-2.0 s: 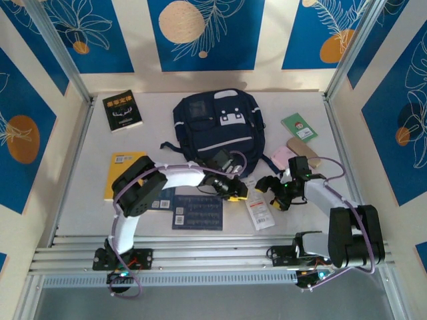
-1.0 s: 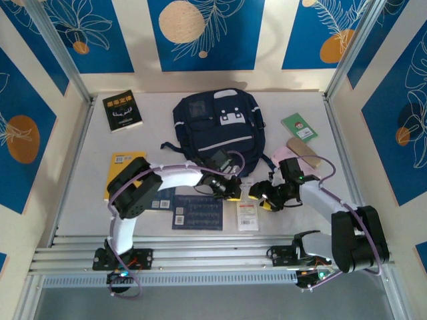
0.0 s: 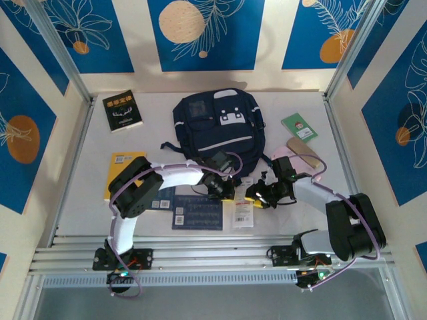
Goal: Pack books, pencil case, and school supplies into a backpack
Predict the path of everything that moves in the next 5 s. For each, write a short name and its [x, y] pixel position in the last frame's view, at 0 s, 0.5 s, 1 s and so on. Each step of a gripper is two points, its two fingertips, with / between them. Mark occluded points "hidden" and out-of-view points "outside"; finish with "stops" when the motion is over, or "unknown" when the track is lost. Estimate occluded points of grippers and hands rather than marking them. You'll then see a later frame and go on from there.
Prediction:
white stationery packet: [244, 202] [248, 199] [245, 175] [235, 167] [224, 162] [213, 152] [206, 146] [206, 146] [239, 145] [265, 145] [269, 148]
left gripper: [234, 198]/[233, 200] [236, 193]/[233, 196] [215, 159]/[208, 165] [214, 149]/[208, 154] [216, 146]/[213, 149] [208, 137]/[207, 139] [201, 133]/[199, 135] [199, 135]/[198, 137] [209, 130]/[204, 135] [224, 130]/[219, 136] [229, 137]/[225, 141]
right gripper: [245, 198]/[251, 203] [252, 198]/[254, 201] [249, 174]/[250, 176] [239, 165]/[240, 167] [226, 160]/[228, 163] [227, 157]/[234, 168] [224, 156]/[233, 171] [220, 154]/[225, 163] [250, 149]/[252, 154] [275, 148]/[276, 152] [278, 150]/[279, 154]

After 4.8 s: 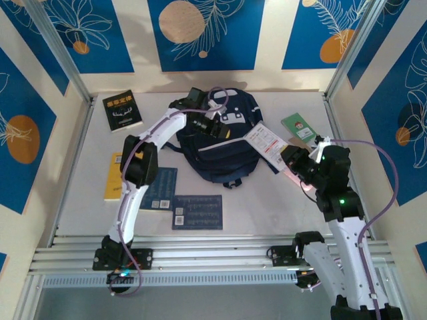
white stationery packet: [270, 147] [267, 149] [264, 151] [270, 154] [275, 156] [253, 152] hidden hidden hidden hidden hidden
navy blue backpack: [220, 134] [219, 134] [220, 136] [220, 134] [220, 132] [219, 132] [219, 132] [202, 119] [199, 121] [216, 130] [213, 127]
left gripper: [230, 133]/[226, 137] [228, 143]/[223, 147] [232, 151]/[230, 153] [229, 125]/[227, 128] [226, 100]/[225, 103] [227, 99]/[225, 102] [228, 98]/[226, 101] [212, 88]/[211, 91] [209, 88]/[208, 91] [220, 91]/[219, 94] [216, 89]/[215, 92]
right gripper: [280, 149]/[280, 153] [277, 151]/[278, 155] [276, 153]/[276, 157] [280, 157]/[281, 161] [284, 161]/[285, 165] [264, 151]/[265, 155] [233, 134]/[234, 138] [201, 115]/[202, 120] [205, 117]/[215, 133] [217, 133]/[222, 145] [237, 133]/[244, 144]

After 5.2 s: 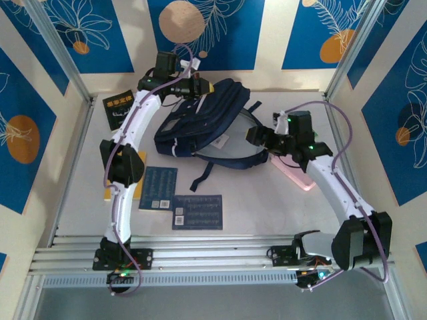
navy blue backpack: [211, 126] [204, 129] [198, 134] [197, 137] [197, 137] [197, 137] [197, 137] [197, 137] [197, 136] [203, 137] [210, 138]
tan glasses case: hidden [304, 153] [304, 153] [301, 157] [289, 169] [283, 174] [279, 177] [277, 179] [280, 179] [279, 171] [276, 160]
pink pencil case: [296, 169] [296, 169] [296, 169] [292, 172] [277, 182] [267, 184] [259, 183] [254, 182] [254, 182] [258, 183] [264, 185]
left gripper: [214, 89]/[213, 91] [213, 102]/[211, 104] [211, 117]/[210, 119] [211, 123]/[210, 126] [212, 123]/[211, 126] [212, 123]/[211, 126] [212, 123]/[211, 126] [212, 123]/[211, 126] [213, 120]/[211, 123] [214, 110]/[212, 112] [215, 101]/[213, 104]
right gripper: [246, 133]/[252, 143] [280, 127]/[294, 142] [294, 132]/[315, 150] [292, 142]/[316, 160] [282, 153]/[303, 173] [280, 157]/[295, 180] [273, 164]/[291, 181] [268, 169]/[289, 183] [270, 171]/[290, 184] [272, 162]/[288, 174] [254, 144]/[267, 156]

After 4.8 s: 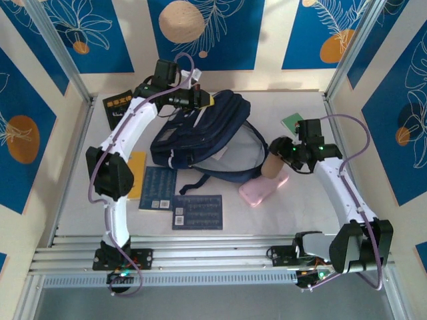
navy blue backpack: [210, 137] [211, 138] [204, 135] [194, 130] [197, 130] [200, 131] [202, 136] [203, 139] stops
left gripper: [214, 101]/[213, 104] [216, 101]/[214, 104] [210, 99]/[209, 102] [203, 96]/[202, 99] [203, 94]/[202, 97] [204, 95]/[203, 98] [216, 109]/[214, 112] [225, 124]/[224, 127] [225, 129]/[224, 131] [227, 128]/[222, 132] [228, 127]/[218, 134]
right gripper: [270, 150]/[284, 161] [231, 136]/[242, 148] [206, 127]/[215, 140] [193, 124]/[203, 138] [206, 123]/[217, 141] [229, 136]/[247, 151] [244, 161]/[268, 179] [249, 176]/[273, 199] [249, 178]/[271, 200] [250, 179]/[271, 200] [243, 177]/[265, 190]

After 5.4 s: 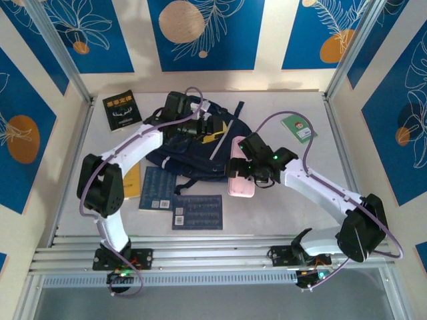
pink pencil case: [242, 167] [238, 165] [238, 165] [235, 158] [229, 138] [231, 125] [231, 126] [238, 130] [254, 137] [268, 147] [273, 153]
left gripper: [227, 129]/[215, 139] [237, 133]/[226, 143] [242, 141]/[232, 148] [233, 136]/[224, 144] [216, 120]/[210, 132] [213, 109]/[210, 123] [214, 110]/[211, 127] [216, 114]/[211, 130] [218, 121]/[207, 133] [226, 133]/[216, 140] [229, 138]/[222, 142]
right gripper: [226, 170]/[252, 173] [221, 170]/[249, 173] [221, 170]/[249, 173] [230, 162]/[256, 170] [243, 149]/[254, 167] [241, 141]/[246, 162] [239, 134]/[243, 152] [245, 132]/[248, 147] [262, 139]/[265, 153] [275, 150]/[277, 163] [279, 155]/[281, 168]

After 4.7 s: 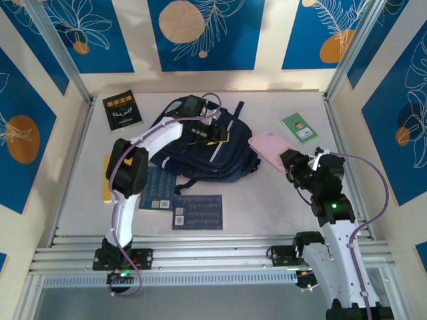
navy blue backpack: [201, 140] [201, 140] [201, 140] [202, 138] [202, 135] stops
pink pencil case: [274, 151] [272, 153] [273, 151] [286, 151] [266, 149] [237, 148] [209, 141] hidden hidden hidden hidden
left gripper: [229, 138]/[220, 143] [229, 138]/[223, 142] [229, 136]/[226, 139] [218, 117]/[216, 120] [208, 101]/[207, 103] [211, 100]/[209, 103] [211, 99]/[209, 102] [209, 97]/[208, 100] [203, 94]/[202, 96] [201, 94]/[200, 96] [211, 101]/[209, 104]
right gripper: [280, 154]/[282, 167] [278, 156]/[280, 168] [279, 153]/[281, 167] [286, 153]/[290, 166] [272, 150]/[275, 163] [243, 146]/[247, 158] [216, 141]/[222, 153] [195, 131]/[201, 143] [206, 132]/[211, 146] [222, 135]/[227, 147] [248, 131]/[253, 141]

